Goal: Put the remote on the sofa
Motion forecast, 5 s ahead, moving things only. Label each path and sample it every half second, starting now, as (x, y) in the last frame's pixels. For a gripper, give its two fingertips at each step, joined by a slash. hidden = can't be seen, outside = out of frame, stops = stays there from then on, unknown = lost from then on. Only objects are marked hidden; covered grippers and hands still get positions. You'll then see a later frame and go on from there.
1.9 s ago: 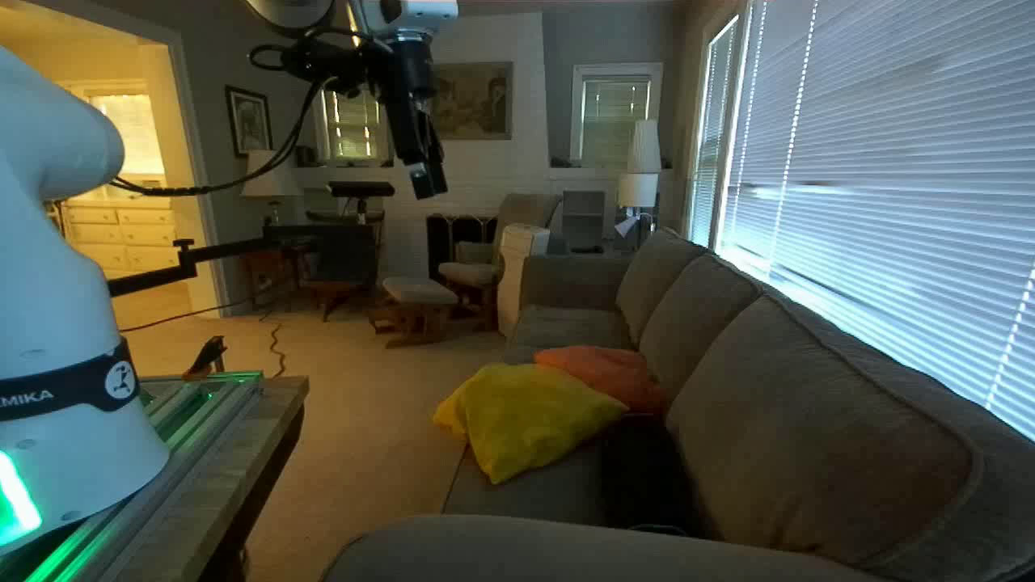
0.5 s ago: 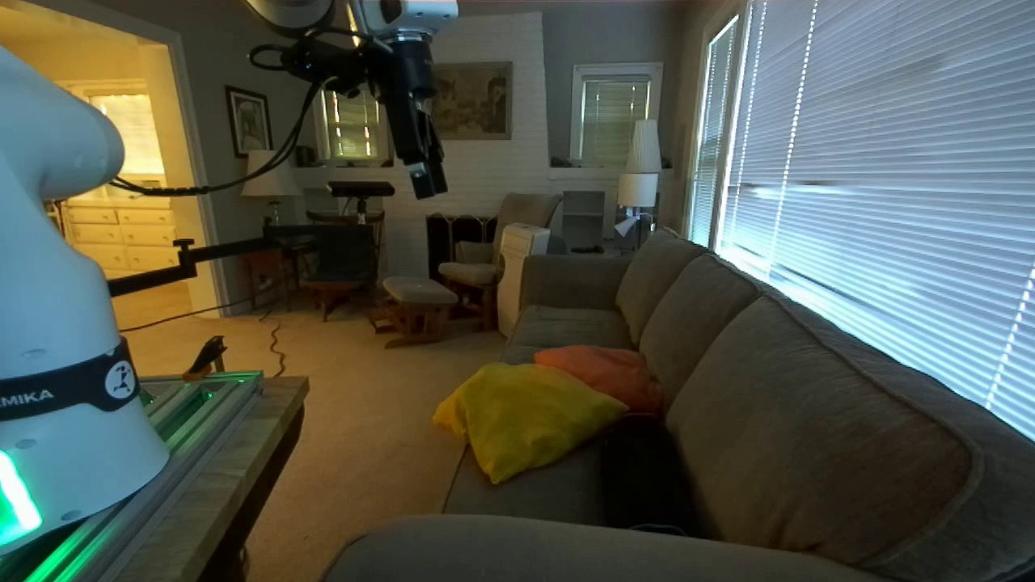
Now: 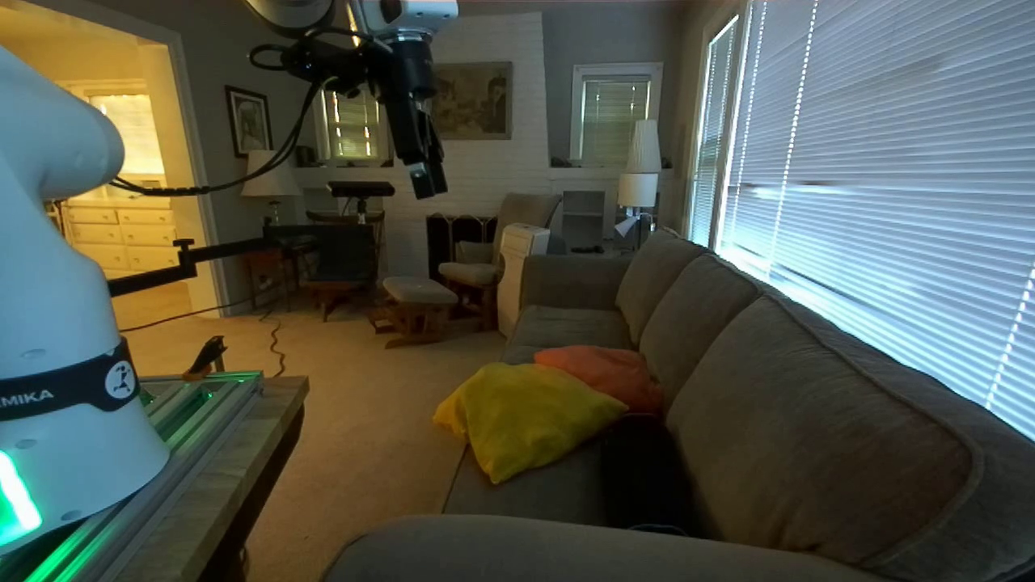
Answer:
gripper: (429, 196)/(442, 192) (429, 196)/(442, 192) (420, 208)/(450, 202) (395, 260)/(459, 252) (372, 327)/(469, 315) (387, 337)/(484, 325) (393, 341)/(489, 327) (509, 439)/(561, 391) outside/(691, 498) outside outside

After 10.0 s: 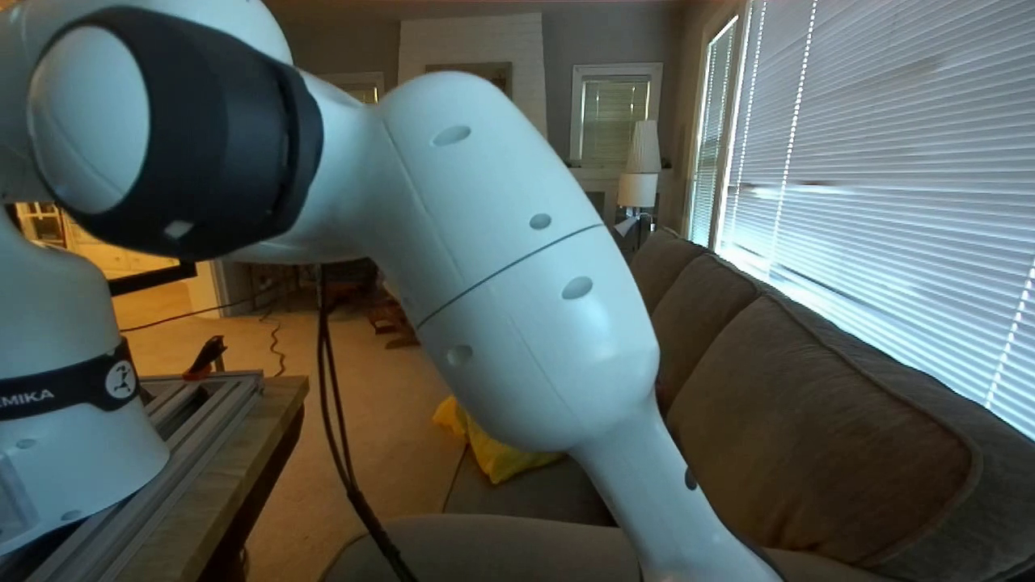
grey remote control: hidden hidden hidden hidden (855, 579) (765, 573) (663, 382) (668, 336) (678, 387) (686, 416) (665, 409)
gripper: outside outside outside outside outside outside (643, 407)/(617, 390) (648, 345)/(627, 332) (654, 406)/(633, 389) (676, 439)/(651, 418) (662, 434)/(639, 414)

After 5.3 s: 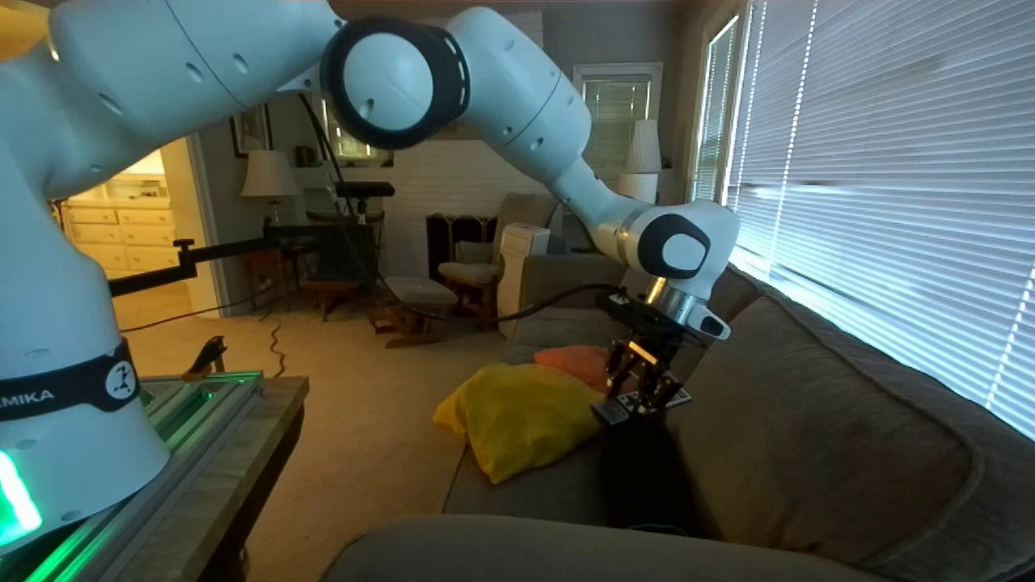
grey remote control: (642, 403) (582, 411) (561, 443) (572, 462) (565, 466) (570, 464) (591, 452) (606, 445) (602, 483) (596, 497) (595, 500)
gripper: (633, 423)/(612, 405) (572, 428)/(555, 410) (549, 461)/(533, 442) (565, 479)/(547, 462) (559, 483)/(540, 468) (561, 483)/(541, 469) (592, 470)/(571, 458) (609, 462)/(587, 454) (617, 460)/(587, 451) (627, 454)/(588, 442) (653, 447)/(612, 429)

